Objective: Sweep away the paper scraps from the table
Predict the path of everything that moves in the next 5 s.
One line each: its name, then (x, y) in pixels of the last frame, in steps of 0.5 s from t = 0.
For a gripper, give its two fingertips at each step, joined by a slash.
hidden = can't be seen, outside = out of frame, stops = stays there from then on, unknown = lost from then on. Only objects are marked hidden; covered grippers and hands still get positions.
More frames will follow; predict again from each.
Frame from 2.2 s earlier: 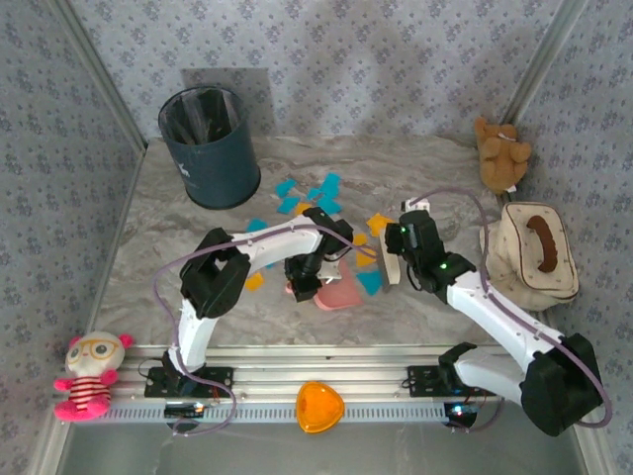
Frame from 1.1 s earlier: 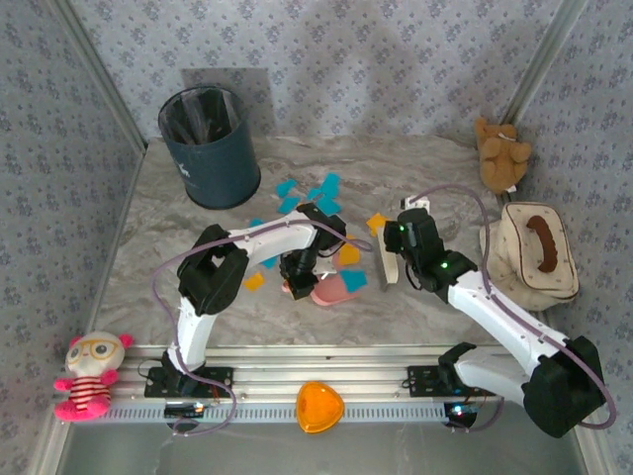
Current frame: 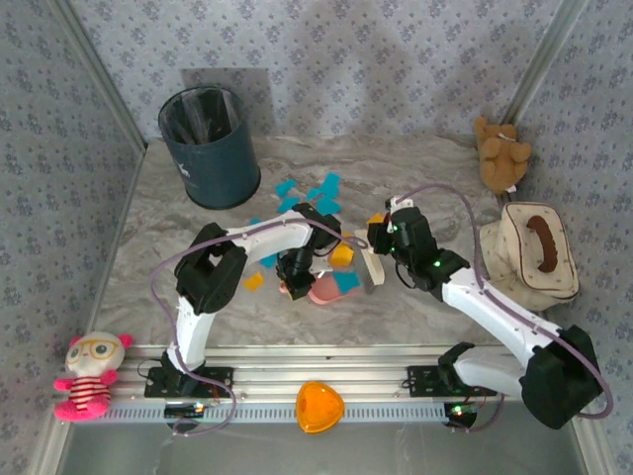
pink dustpan: (321, 281) (315, 274) (314, 267) (316, 262) (318, 261) (321, 259) (322, 257) (322, 256) (324, 259) stops
wooden hand brush: (372, 256) (394, 248) (421, 232) (416, 220) (400, 219) (382, 223) (369, 232) (362, 240) (372, 235) (370, 231) (362, 236)
blue paper scrap: (346, 281) (336, 272) (335, 266) (339, 262) (341, 262) (343, 260) stops
orange paper scrap: (344, 237) (342, 237) (342, 237) (343, 237) (344, 237) (344, 237) (341, 241) (334, 251) (335, 254) stops
large orange paper scrap: (380, 225) (380, 225) (380, 225) (380, 225) (373, 225) (360, 229) (345, 238) (336, 250) stops
robot's left gripper: (287, 291)/(291, 297) (279, 286)/(284, 292) (280, 280)/(285, 286) (283, 276)/(288, 281) (286, 275)/(291, 280) (289, 271)/(293, 277) (289, 270)/(294, 276) (289, 270)/(294, 275) (290, 274)/(295, 279) stops
robot's right gripper: (373, 226)/(380, 226) (394, 218)/(402, 218) (423, 199)/(431, 199) (413, 188)/(421, 188) (389, 191)/(396, 190) (367, 199)/(375, 196) (352, 211)/(359, 207) (348, 217)/(355, 213) (363, 208)/(371, 205) (362, 206)/(369, 204) (353, 209)/(361, 207)

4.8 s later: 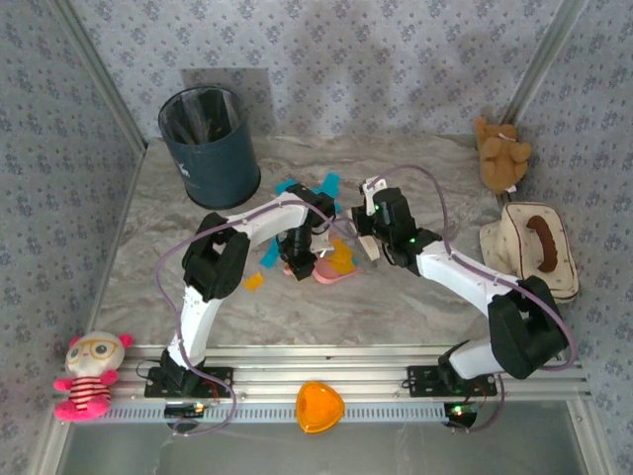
pink dustpan: (326, 260) (326, 260) (326, 260) (328, 258) (330, 255) (333, 240) (324, 202) (310, 153) (282, 118) (250, 100) (238, 96)
wooden hand brush: (366, 234) (356, 240) (355, 240) (364, 236) (374, 232) (397, 231) (399, 231) stops
blue paper scrap: (347, 260) (347, 259) (346, 259) (346, 258) (345, 257) (349, 239) (339, 201) (318, 154) (293, 118) (259, 97) (244, 89)
orange paper scrap: (341, 264) (339, 265) (338, 265) (339, 264) (339, 262) (343, 244) (332, 209) (312, 164) (285, 128) (253, 106) (237, 101)
orange paper scrap: (337, 256) (333, 259) (332, 259) (332, 256) (332, 253) (336, 236) (325, 202) (303, 160) (273, 127) (241, 110) (229, 103)
large orange paper scrap: (340, 252) (338, 254) (337, 255) (337, 252) (337, 249) (341, 232) (330, 198) (309, 154) (282, 119) (250, 101) (236, 97)
robot's left gripper: (293, 274)/(298, 280) (294, 274)/(298, 279) (294, 274)/(298, 279) (294, 273)/(299, 279) (297, 270)/(302, 276) (300, 257)/(305, 263) (296, 227)/(302, 232) (283, 188)/(290, 192) (265, 160)/(273, 162) (247, 144)/(254, 143) (240, 132)/(245, 128)
robot's right gripper: (357, 208)/(364, 206) (351, 210)/(358, 208) (351, 210)/(358, 209) (354, 208)/(362, 206) (372, 203)/(380, 202) (397, 202)/(405, 202) (401, 204)/(409, 204) stops

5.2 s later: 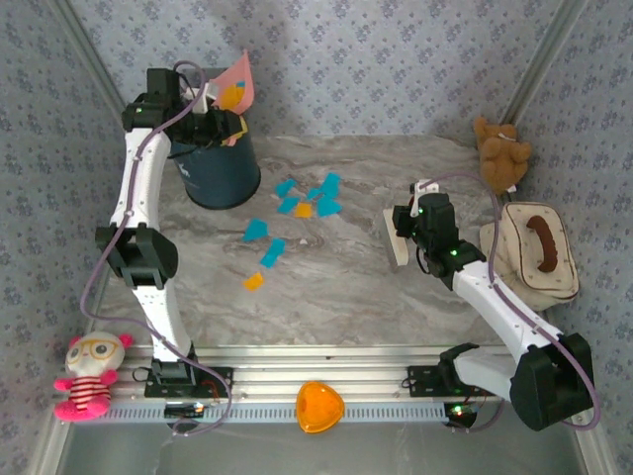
pink dustpan: (233, 95) (228, 93) (223, 90) (220, 91) (214, 87) (209, 84) (206, 82) (208, 81) (210, 79) (214, 111) (219, 150)
wooden hand brush: (397, 237) (397, 237) (397, 239) (397, 239) (397, 239) (397, 240) (395, 239) (390, 235) (385, 231) (363, 215) (336, 197)
blue paper scrap: (238, 86) (231, 86) (225, 82) hidden hidden hidden hidden hidden hidden hidden hidden
orange paper scrap: (230, 99) (226, 97) (220, 94) (215, 98) (208, 94) (206, 92) hidden hidden hidden hidden hidden
orange paper scrap: (225, 101) (224, 99) (217, 96) (210, 100) (207, 98) hidden hidden hidden hidden hidden hidden
large orange paper scrap: (230, 95) (226, 94) (220, 92) (215, 96) (208, 92) (205, 90) hidden hidden hidden hidden hidden
robot's left gripper: (240, 134)/(245, 130) (240, 132)/(243, 127) (239, 126)/(241, 120) (238, 124)/(239, 117) (234, 115)/(233, 108) (231, 109)/(229, 101) (231, 98)/(226, 90) (236, 104)/(232, 96) (234, 114)/(235, 107) (227, 152)/(232, 148) (225, 198)/(232, 196)
robot's right gripper: (399, 208)/(407, 208) (399, 208)/(407, 208) (399, 209)/(407, 209) (399, 210)/(407, 211) (399, 210)/(407, 211) (399, 211)/(407, 211) (399, 211)/(407, 211) (399, 211)/(407, 211) (393, 205)/(401, 205) (375, 195)/(381, 197) (352, 170)/(358, 172)

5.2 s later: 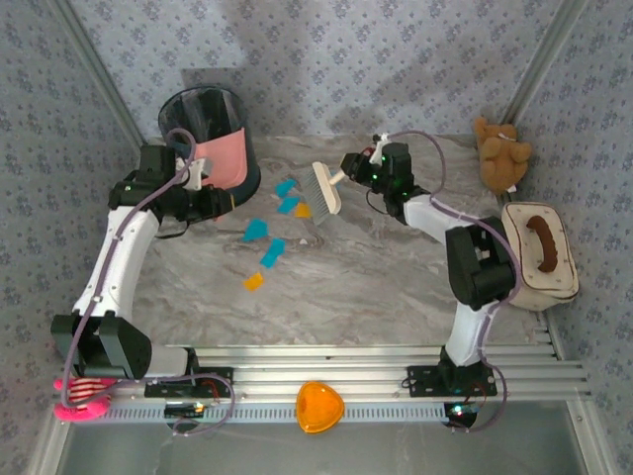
pink dustpan: (221, 166) (220, 166) (222, 169) (233, 174) (247, 179) (259, 185) (271, 196) (287, 211) (299, 224) (306, 238) (314, 255)
wooden hand brush: (325, 189) (311, 189) (321, 198) (338, 209) (355, 221) (366, 228) (364, 226) (361, 226) (368, 238) (378, 236) (398, 232)
orange paper scrap: (303, 210) hidden hidden hidden hidden (360, 249) (370, 252) (370, 252) hidden hidden (370, 252)
blue paper scrap: (285, 187) (284, 189) (292, 188) (308, 198) (326, 210) (339, 221) (345, 229) (346, 233) (352, 242) (357, 247) (357, 247)
blue paper scrap: (288, 205) (287, 205) (292, 206) (309, 216) (327, 230) (343, 241) (352, 248) (354, 253) (360, 263) (367, 266) (368, 265)
blue paper scrap: hidden (328, 206) (331, 207) hidden hidden hidden (374, 229) (374, 229) (374, 229) (371, 229) (369, 229)
blue paper scrap: (330, 184) (330, 184) (332, 183) (337, 187) (343, 193) stops
robot's left gripper: (226, 208)/(232, 206) (225, 210)/(232, 207) (226, 211)/(233, 209) (234, 214)/(241, 212) (246, 220)/(253, 219) (251, 223)/(259, 222) (256, 231)/(264, 232) (265, 244)/(272, 247) (269, 253)/(276, 257) (274, 260)/(281, 265) (280, 272)/(286, 278)
robot's right gripper: (343, 159)/(348, 161) (327, 158)/(331, 161) (337, 169)/(342, 172) (359, 182)/(365, 185) (372, 193)/(379, 196) (377, 199)/(384, 200) (378, 187)/(384, 189) (376, 193)/(381, 195) (387, 207)/(393, 210) (388, 203)/(394, 205) (408, 202)/(415, 203)

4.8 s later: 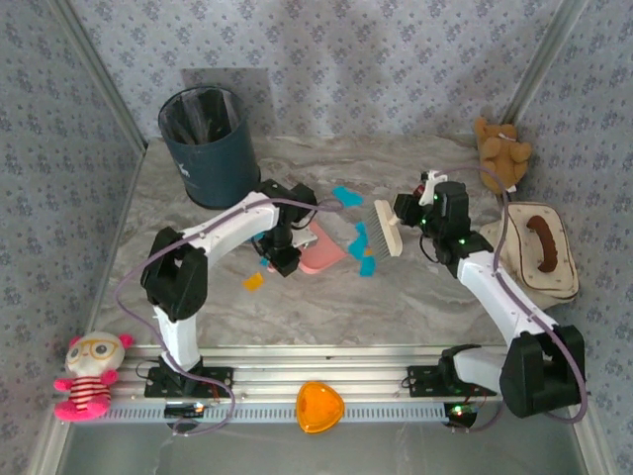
pink dustpan: (311, 249) (317, 261) (321, 266) (324, 269) (327, 272) (327, 270) (327, 267) (326, 263) (321, 261) stops
wooden hand brush: (387, 228) (412, 240) (409, 244) (400, 247) (391, 249) (383, 252) (376, 255) (368, 258) (387, 244) (399, 226) (388, 220)
orange paper scrap: (370, 252) (370, 252) (370, 252) (370, 252) (370, 252) (363, 258) (355, 264) (347, 271) (343, 267) stops
blue paper scrap: (357, 247) (357, 247) (357, 247) (356, 247) (356, 246) (351, 247) (345, 247) (339, 247) stops
blue paper scrap: (368, 265) (368, 265) (368, 265) (368, 265) (368, 265) (359, 265) (348, 266) (336, 266) (332, 263) stops
robot's left gripper: (278, 268)/(284, 274) (283, 276)/(288, 282) (286, 282)/(291, 288) (288, 288)/(292, 294) (291, 285)/(296, 291) (294, 282)/(299, 288) (294, 278)/(299, 284) (292, 275)/(297, 281) stops
robot's right gripper: (399, 198)/(406, 199) (414, 207)/(422, 207) (411, 220)/(419, 220) (395, 219)/(403, 218) (384, 220)/(392, 219) (374, 222)/(382, 221) (364, 229)/(372, 226) (361, 233)/(368, 230) (384, 218)/(392, 216) (401, 199)/(409, 199) (384, 191)/(392, 189)

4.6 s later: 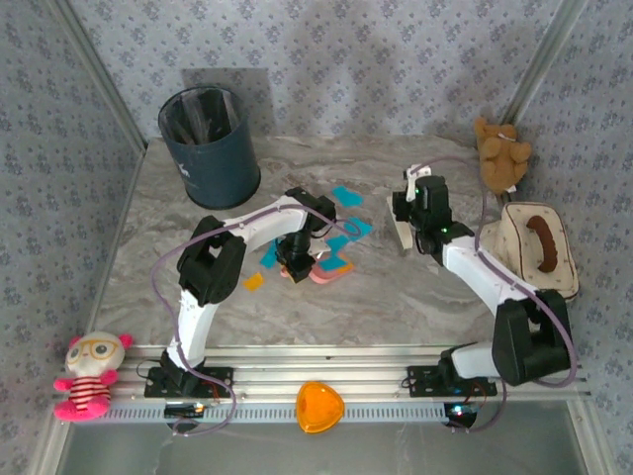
pink dustpan: (320, 261) (320, 261) (321, 260) (322, 258) (322, 255) (322, 255) (322, 254) (322, 254) (322, 250) (322, 239) (322, 228)
wooden hand brush: (401, 223) (385, 220) (377, 224) (373, 233) (369, 242) (366, 231) (360, 226) (351, 232) (355, 234) (371, 232) (386, 229)
orange paper scrap: (343, 266) (343, 266) (343, 265) (343, 263) (343, 260) (344, 260) (344, 259) (344, 260) (345, 255) (347, 241) (348, 227)
blue paper scrap: (337, 243) (337, 243) (335, 246) (332, 250) (328, 253) (328, 253) (328, 252) (327, 254) (325, 251) (325, 241) (325, 231)
blue paper scrap: (331, 262) (331, 262) (330, 262) (329, 263) (327, 263) (327, 263) (327, 262) (327, 263) (328, 259) (329, 248) (330, 237)
blue paper scrap: (357, 228) (356, 228) (350, 231) (342, 236) (334, 240) (334, 240) (334, 240) (333, 246) (334, 247) (335, 235) (335, 223)
robot's left gripper: (288, 275)/(293, 280) (288, 275)/(293, 280) (287, 274)/(292, 280) (289, 271)/(294, 277) (289, 271)/(294, 277) (289, 271)/(295, 276) (290, 270)/(296, 276) (290, 270)/(296, 275) (290, 270)/(296, 276) (290, 272)/(296, 277) (294, 258)/(300, 262)
robot's right gripper: (399, 193)/(407, 193) (378, 191)/(386, 190) (362, 199)/(369, 196) (353, 215)/(360, 211) (357, 217)/(364, 213) (366, 204)/(373, 202) (349, 198)/(356, 195) (342, 204)/(348, 201) (343, 204)/(349, 201) (364, 196)/(371, 194) (392, 197)/(400, 197)

